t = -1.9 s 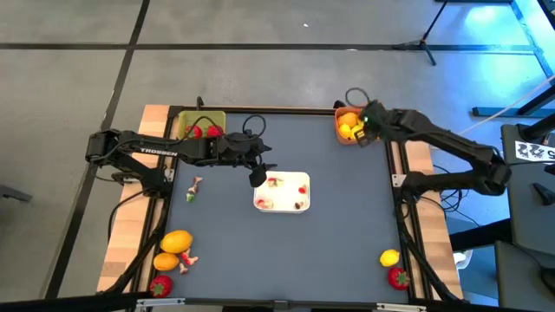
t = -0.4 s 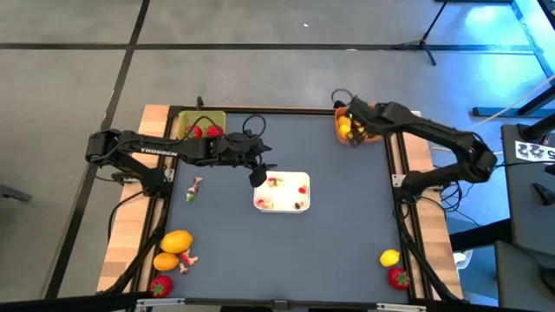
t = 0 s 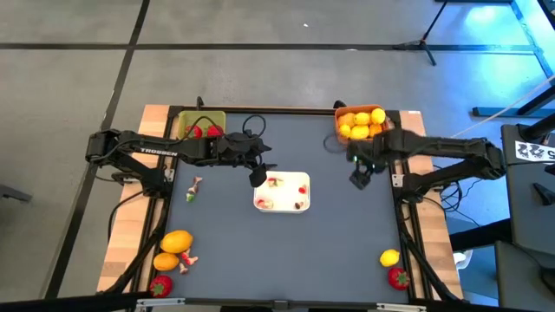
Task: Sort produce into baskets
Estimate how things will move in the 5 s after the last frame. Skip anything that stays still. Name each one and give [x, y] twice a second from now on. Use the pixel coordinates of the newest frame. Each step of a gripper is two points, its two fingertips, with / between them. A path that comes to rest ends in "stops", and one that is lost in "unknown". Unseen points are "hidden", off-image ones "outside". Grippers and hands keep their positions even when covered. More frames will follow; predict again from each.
robot's right gripper: [359, 177]/[372, 164] [367, 213]/[378, 198] [381, 255]/[388, 237] [388, 269]/[393, 250] [389, 269]/[393, 250] [388, 265]/[390, 254] [375, 253]/[377, 242] [357, 203]/[363, 193] [352, 161]/[360, 153] [347, 130]/[356, 123] [345, 121]/[354, 115]

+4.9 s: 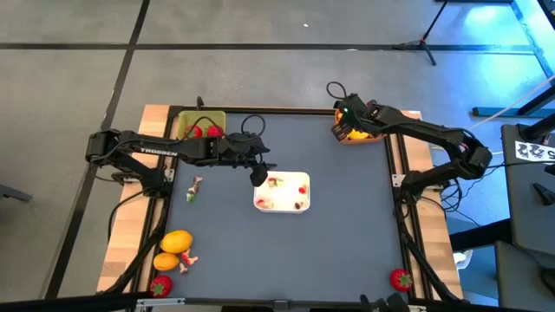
robot's left gripper: [271, 151]/[276, 165] [271, 151]/[276, 165] [271, 151]/[276, 165] [271, 151]/[277, 165] [267, 172]/[270, 187] [238, 196]/[241, 211] [207, 215]/[211, 231] [200, 214]/[204, 234] [193, 221]/[199, 241] [181, 226]/[187, 247] [173, 228]/[179, 249]
robot's right gripper: [345, 121]/[354, 116] [345, 121]/[354, 116] [341, 125]/[355, 115] [338, 127]/[352, 115] [316, 163]/[325, 147] [304, 184]/[310, 166] [304, 194]/[308, 175] stops

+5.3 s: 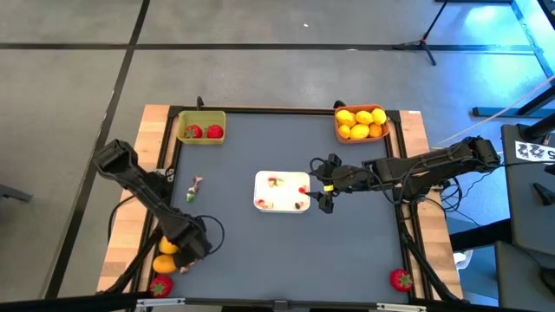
large yellow-orange mango: [174, 243] [184, 234] [206, 214] [238, 194] [258, 187] [267, 186] [276, 185] [277, 182] [278, 179] [279, 177] [309, 154]
robot's left gripper: [173, 233]/[178, 253] [176, 230]/[180, 247] [204, 206]/[209, 223] [244, 186]/[246, 207] [265, 175]/[269, 198] [278, 174]/[282, 197] [278, 174]/[282, 197] [278, 172]/[282, 194] [278, 172]/[283, 195] [278, 166]/[283, 190] [253, 164]/[258, 188]
robot's right gripper: [306, 193]/[311, 175] [306, 193]/[311, 175] [302, 192]/[306, 173] [289, 195]/[292, 176] [275, 202]/[275, 182] [272, 202]/[272, 181] [272, 200]/[272, 183] [274, 195]/[275, 179] [275, 193]/[277, 176] [276, 189]/[278, 172] [302, 167]/[309, 152]

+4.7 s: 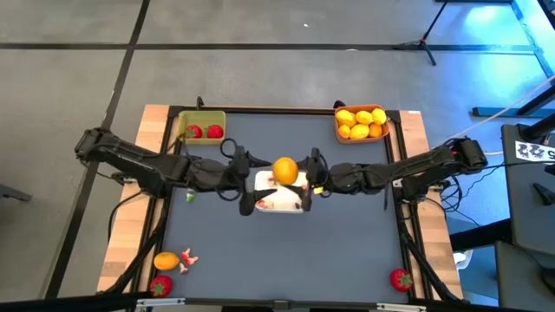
large yellow-orange mango: [285, 171] [324, 143] [357, 120] hidden hidden hidden hidden hidden hidden hidden hidden
robot's left gripper: [272, 165]/[276, 189] [249, 167]/[254, 190] [252, 171]/[257, 194] stops
robot's right gripper: [281, 182]/[285, 166] [320, 154]/[330, 141] [352, 134]/[364, 125] [361, 132]/[373, 125] [371, 136]/[384, 130] [373, 135]/[388, 127] stops

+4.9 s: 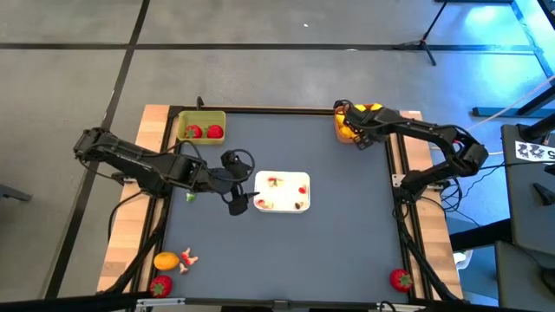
small orange fruit: [166, 261] [166, 261] [166, 261] [166, 261] [166, 261] [166, 261] [167, 258] [172, 253] [189, 233] [216, 209] [247, 196]
robot's left gripper: [254, 170]/[259, 193] [255, 170]/[260, 193] [254, 171]/[259, 194] [225, 204]/[229, 226] [185, 232]/[192, 253] [169, 248]/[175, 268] [166, 248]/[168, 269] [174, 249]/[175, 263] [186, 234]/[189, 247] [215, 205]/[218, 217] [252, 189]/[254, 203]
robot's right gripper: [373, 135]/[389, 126] [367, 138]/[383, 128] [337, 159]/[350, 146] [321, 181]/[331, 165] [321, 180]/[331, 164] [321, 179]/[331, 162] [321, 177]/[332, 161] [322, 180]/[332, 163] [321, 181]/[331, 165] [321, 181]/[330, 165] [301, 191]/[307, 173]

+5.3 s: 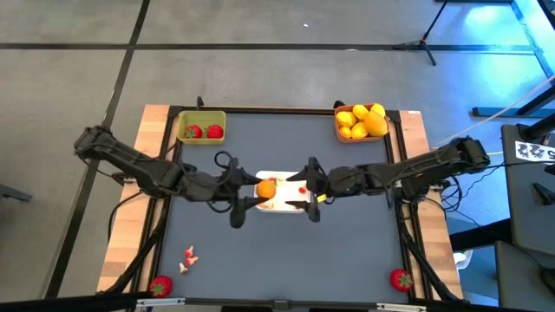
small orange fruit: [266, 189] [280, 189] [293, 177] [306, 166] [318, 154] hidden hidden hidden hidden hidden [357, 120]
robot's left gripper: [265, 183]/[267, 199] [279, 182]/[282, 197] [281, 184]/[284, 199] [277, 180]/[281, 200] [261, 179]/[266, 199] [258, 180]/[263, 199] [258, 180]/[263, 199] [258, 180]/[263, 199] [258, 180]/[263, 199] [258, 180]/[263, 199] [249, 180]/[255, 199]
robot's right gripper: [286, 201]/[287, 180] [280, 207]/[278, 185] [279, 203]/[278, 188] [281, 199]/[281, 184] [314, 162]/[321, 150] [347, 133]/[358, 126] [355, 127]/[366, 122] [353, 125]/[367, 120] [353, 126]/[368, 120] [350, 127]/[365, 122] [333, 151]/[345, 139]

